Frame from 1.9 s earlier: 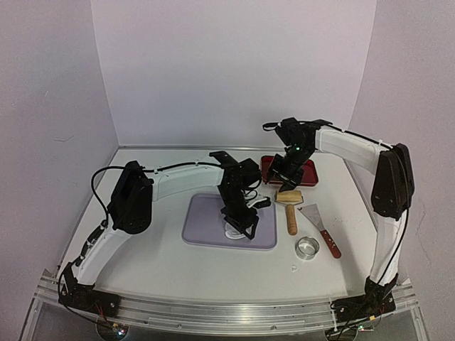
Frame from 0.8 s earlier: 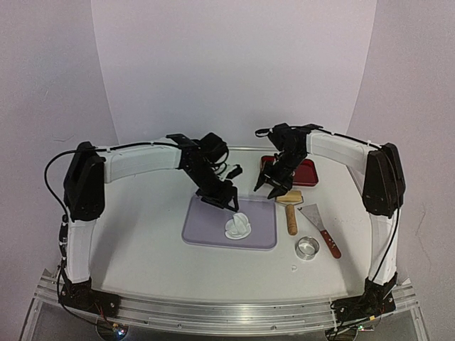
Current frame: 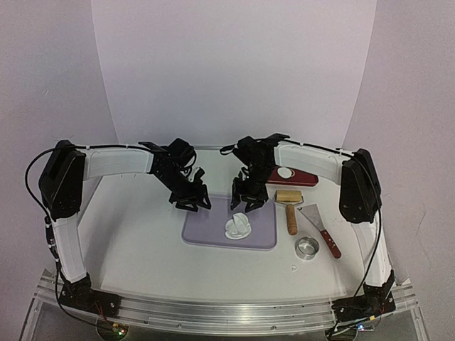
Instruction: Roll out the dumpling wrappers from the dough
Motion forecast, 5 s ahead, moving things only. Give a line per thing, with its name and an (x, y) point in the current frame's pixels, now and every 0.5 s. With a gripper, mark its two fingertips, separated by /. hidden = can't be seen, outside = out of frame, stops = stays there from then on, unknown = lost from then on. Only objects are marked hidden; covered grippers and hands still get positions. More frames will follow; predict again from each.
left gripper: (198, 210)/(210, 208) (198, 210)/(211, 208) (198, 210)/(211, 207) (202, 209)/(213, 206) (209, 210)/(217, 207) (220, 215)/(225, 213) (229, 220)/(232, 218) (232, 222)/(234, 220) stops
right gripper: (232, 210)/(246, 212) (232, 214)/(246, 215) (232, 219)/(247, 219) (235, 222)/(243, 222) (238, 224)/(241, 224) (240, 225)/(243, 224) (242, 225)/(245, 224) (242, 224)/(245, 223) (241, 223)/(244, 223) (242, 221)/(245, 221) (247, 220)/(250, 219)

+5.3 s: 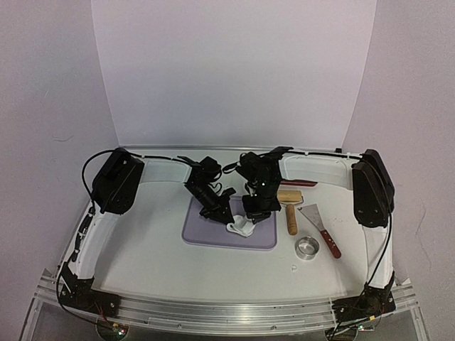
white dough scrap: (242, 227) (246, 225) (250, 228) (255, 229) (260, 229) (267, 229) (273, 229) (279, 229) (286, 229) (294, 230) (305, 218)
right gripper: (253, 224)/(256, 223) (258, 224)/(261, 223) (265, 225)/(268, 225) (272, 227)/(275, 226) (279, 228)/(282, 227) (287, 229)/(290, 228) (296, 230)/(299, 229) (304, 228)/(307, 228) (310, 225)/(313, 224) (313, 221)/(316, 221) (317, 209)/(320, 208)

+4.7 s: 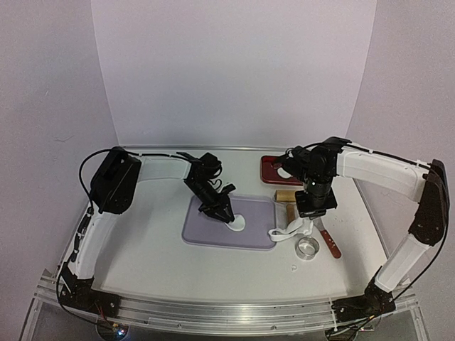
white dough scrap: (293, 229) (315, 209) (337, 196) (317, 204) (290, 209) (282, 212) (279, 214) (279, 213) (281, 209) (283, 202) (281, 206)
left gripper: (229, 222)/(234, 220) (231, 220)/(236, 217) (232, 218)/(238, 215) (232, 217)/(238, 214) (232, 216)/(238, 213) (234, 212)/(241, 209) (226, 209)/(232, 201) (226, 195)/(232, 186) (240, 189)/(246, 184) (254, 191)/(262, 187) (246, 191)/(253, 188)
right gripper: (310, 220)/(313, 219) (323, 199)/(327, 199) (334, 181)/(339, 182) (306, 187)/(321, 194) (274, 195)/(299, 208) (259, 199)/(277, 211) (255, 205)/(271, 216) (255, 204)/(270, 215) (259, 195)/(276, 205) (264, 182)/(281, 193) (272, 178)/(290, 189)

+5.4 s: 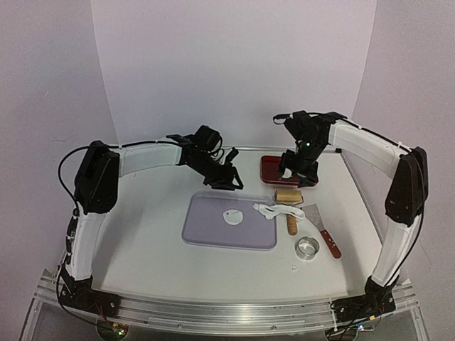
metal spatula with wooden handle: (319, 227) (319, 227) (320, 228) (324, 228) (333, 229) (338, 224) (314, 173) (266, 160) (247, 162) (246, 160) (237, 133)
left gripper: (235, 190)/(242, 188) (217, 186)/(226, 185) (216, 190)/(225, 188) (215, 191)/(224, 188) (215, 189)/(223, 186) (215, 187)/(224, 185) (218, 164)/(229, 160) (216, 141)/(227, 132) (225, 140)/(234, 129) (230, 135)/(234, 129) (218, 111)/(220, 108)
right gripper: (279, 177)/(299, 188) (319, 226)/(342, 231) (322, 238)/(343, 245) (324, 245)/(340, 251) (326, 245)/(336, 250) (327, 241)/(336, 245) (307, 194)/(315, 196) (267, 183)/(275, 183) (250, 187)/(259, 185) (249, 186)/(258, 184) (251, 156)/(266, 168)

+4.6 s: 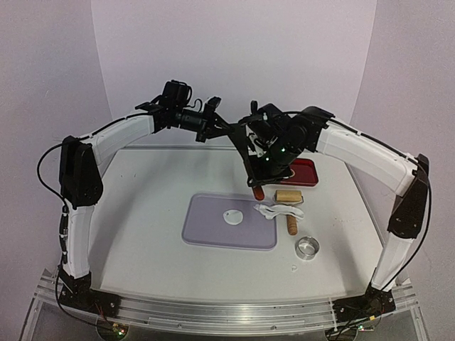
round dough wrapper: (233, 217) (233, 217) (233, 217) (233, 217) (233, 217) (233, 217) (233, 217) (233, 217) (233, 217) (227, 217) (223, 217)
metal spatula with wooden handle: (246, 159) (234, 124) (231, 103) (230, 98) (228, 95) (253, 163) (271, 218) (272, 219) (269, 213) (265, 215) (261, 217)
left gripper: (231, 133)/(233, 129) (214, 103)/(215, 100) (208, 88)/(208, 85) (205, 86)/(205, 82) (201, 86)/(202, 80) (180, 126)/(189, 114) (170, 168)/(184, 156) (177, 196)/(190, 189) (181, 207)/(192, 203) (187, 206)/(194, 204) (189, 205)/(195, 203)
right gripper: (249, 185)/(258, 184) (252, 145)/(269, 162) (243, 114)/(249, 132) (241, 104)/(243, 118) (242, 99)/(243, 107) (266, 158)/(269, 164) (283, 207)/(287, 212) (284, 209)/(288, 214) (280, 203)/(283, 208) (278, 205)/(281, 210) (275, 206)/(278, 211)

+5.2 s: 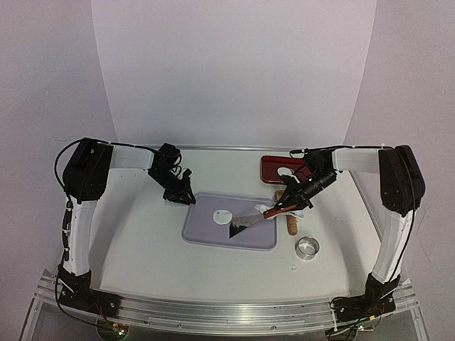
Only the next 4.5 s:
round dough wrapper: (223, 217) (218, 211) (215, 206) (214, 203) (214, 205) (215, 204) (217, 187) (233, 159) (281, 133) (281, 142)
metal spatula with wooden handle: (260, 218) (252, 212) (245, 205) (242, 201) (244, 203) (245, 202) (247, 187) (261, 163) (306, 142) (324, 154)
left gripper: (190, 205)/(196, 203) (190, 204)/(196, 203) (190, 204)/(196, 203) (191, 204)/(199, 202) (189, 204)/(199, 200) (182, 197)/(196, 193) (176, 192)/(190, 187) (172, 189)/(186, 185) (169, 192)/(184, 188) (168, 195)/(182, 191)
right gripper: (274, 207)/(277, 212) (265, 203)/(268, 208) (257, 198)/(261, 203) (255, 195)/(259, 200) (257, 197)/(260, 202) (257, 196)/(261, 202) (260, 183)/(263, 189) (275, 161)/(278, 168) (319, 142)/(320, 149) (335, 153)/(337, 160)

